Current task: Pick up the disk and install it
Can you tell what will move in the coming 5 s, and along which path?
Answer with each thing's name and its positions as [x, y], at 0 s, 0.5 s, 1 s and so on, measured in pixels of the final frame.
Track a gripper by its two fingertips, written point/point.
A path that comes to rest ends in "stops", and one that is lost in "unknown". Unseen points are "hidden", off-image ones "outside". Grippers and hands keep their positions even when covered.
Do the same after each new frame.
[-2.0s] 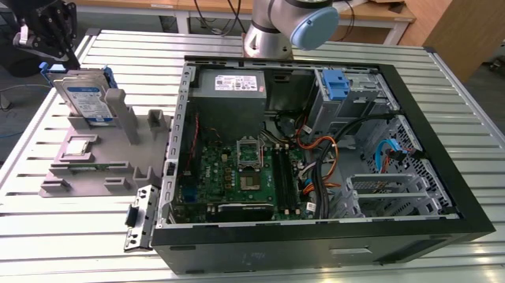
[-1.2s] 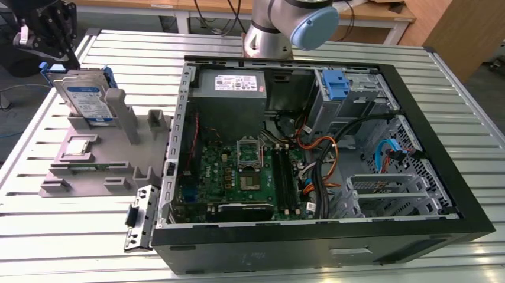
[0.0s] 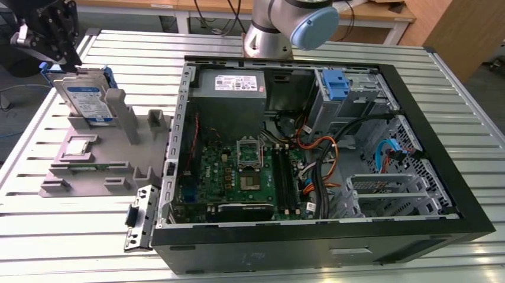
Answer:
gripper: [74, 69]/[70, 75] [76, 65]/[67, 78] [77, 64]/[66, 80] [78, 65]/[67, 81] [79, 68]/[69, 83] [80, 71]/[71, 87] [82, 74]/[73, 90] [83, 76]/[74, 92] stops

